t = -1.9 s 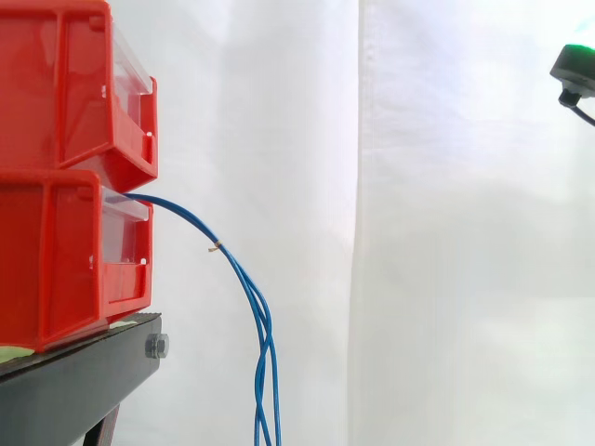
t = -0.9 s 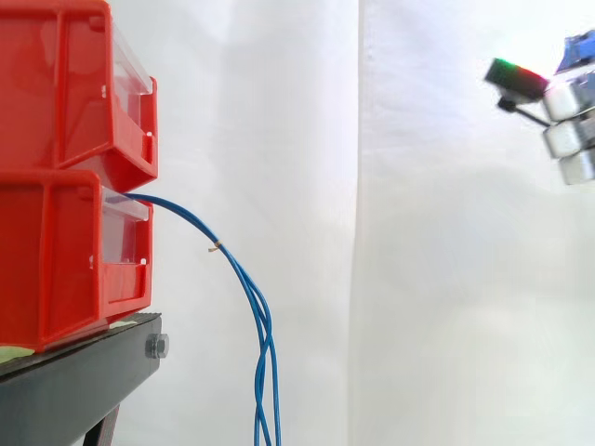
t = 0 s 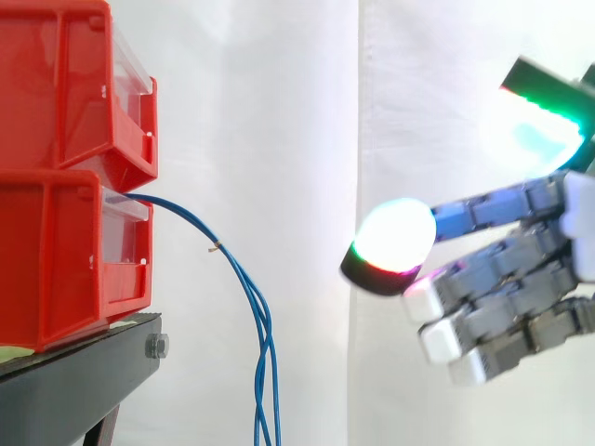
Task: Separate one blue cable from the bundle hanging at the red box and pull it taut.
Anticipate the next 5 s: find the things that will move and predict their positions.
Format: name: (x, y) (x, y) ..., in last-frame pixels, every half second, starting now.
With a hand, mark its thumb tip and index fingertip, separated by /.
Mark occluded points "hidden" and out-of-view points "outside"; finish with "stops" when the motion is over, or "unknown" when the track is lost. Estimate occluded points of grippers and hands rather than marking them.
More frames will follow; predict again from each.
blue cable: (249, 281) (249, 281) (249, 281) (249, 281) (250, 280) (255, 279) (260, 278) (266, 277) (274, 269) (299, 253) (312, 248)
blue cable: (246, 283) (246, 283) (246, 283) (246, 283) (247, 283) (251, 282) (255, 280) (261, 279) (270, 272) (295, 255) (307, 248)
blue cable: (244, 285) (244, 285) (244, 285) (244, 285) (245, 285) (249, 283) (253, 281) (258, 279) (268, 273) (291, 254) (303, 247)
five-fingered robot hand: (507, 128)/(375, 230) (425, 254)/(315, 343) (390, 277)/(290, 356) (315, 316)/(222, 392) (288, 292)/(190, 378) (282, 252)/(189, 332) (268, 213)/(188, 280) (260, 216)/(197, 260) (264, 225)/(211, 255) (279, 209)/(235, 237) (288, 207)/(250, 232)

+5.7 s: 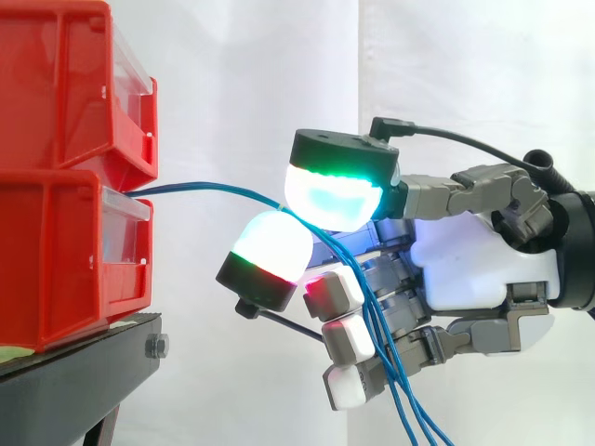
blue cable: (330, 241) (327, 234) (326, 233) (328, 235) (331, 235) (333, 236) (334, 234) (335, 237) (336, 241) (329, 242) (316, 249)
blue cable: (324, 239) (321, 234) (321, 232) (323, 234) (326, 236) (328, 236) (330, 233) (332, 236) (332, 241) (325, 243) (313, 250)
blue cable: (320, 236) (316, 231) (317, 230) (319, 232) (322, 233) (324, 233) (325, 231) (327, 235) (328, 239) (322, 241) (310, 250)
five-fingered robot hand: (300, 204)/(271, 226) (300, 200)/(270, 222) (310, 206)/(271, 220) (313, 209)/(275, 223) (309, 205)/(282, 227) (309, 206)/(288, 230) (325, 219)/(291, 227) (324, 209)/(293, 231) (319, 204)/(296, 238) (312, 217)/(297, 246) (323, 251)/(302, 267)

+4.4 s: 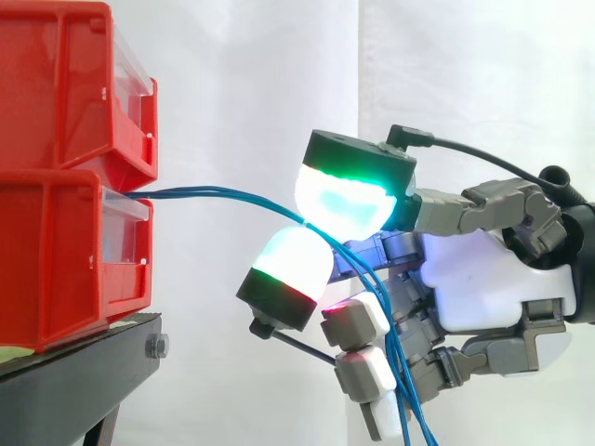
blue cable: (332, 241) (316, 249) (317, 250) (317, 250) (317, 249) (317, 248) (317, 247) (318, 247) (325, 243) (331, 241) (322, 240)
blue cable: (328, 241) (312, 250) (313, 248) (313, 248) (313, 248) (313, 247) (312, 246) (313, 246) (312, 239) (308, 241) (221, 296)
blue cable: (325, 239) (310, 251) (311, 248) (311, 247) (311, 247) (311, 246) (310, 245) (310, 245) (308, 239) (278, 270) (246, 287)
five-fingered robot hand: (310, 209)/(296, 241) (322, 249)/(303, 268) (329, 260)/(300, 265) (325, 251)/(299, 263) (318, 238)/(299, 262) (313, 231)/(299, 261) (309, 230)/(298, 260) (310, 230)/(298, 259) (322, 232)/(297, 245) (333, 246)/(300, 241) (327, 216)/(302, 250)

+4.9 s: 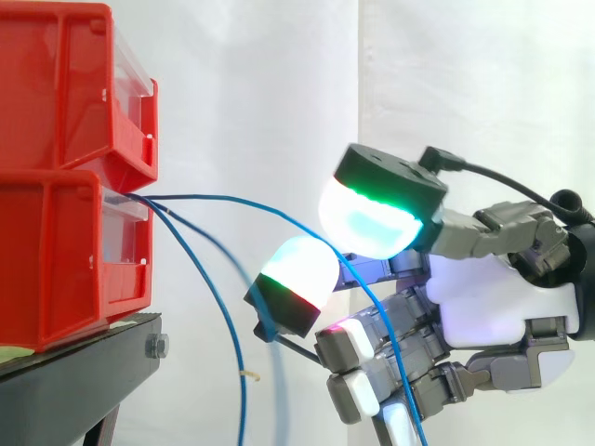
blue cable: (323, 240) (322, 240) (322, 243) (330, 246) (339, 248) (348, 251) (333, 261) (325, 269) (330, 266) (335, 261) (337, 260)
blue cable: (218, 296) (232, 294) stops
blue cable: (250, 285) (231, 296) (233, 296) (232, 297) (231, 297) stops
five-fingered robot hand: (332, 222)/(302, 250) (307, 193)/(301, 251) (309, 200)/(299, 254) (309, 204)/(298, 255) (310, 209)/(297, 257) (311, 214)/(296, 258) (312, 234)/(299, 272) (314, 249)/(302, 280) (318, 249)/(308, 273) (323, 245)/(315, 266) (328, 248)/(323, 268)

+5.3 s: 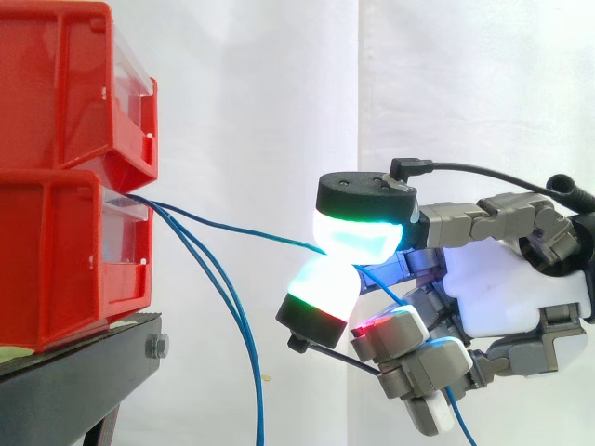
blue cable: (337, 259) (337, 259) (337, 259) (337, 259) (337, 259) (335, 286) (337, 296) (348, 277) (361, 254) (372, 235) (372, 235)
five-fingered robot hand: (330, 249)/(327, 269) (330, 249)/(327, 269) (330, 249)/(327, 269) (330, 249)/(327, 269) (330, 249)/(327, 269) (346, 283)/(345, 303) (363, 297)/(362, 317) (403, 281)/(400, 301) (463, 263)/(457, 285) (511, 249)/(503, 271) (511, 249)/(503, 271)

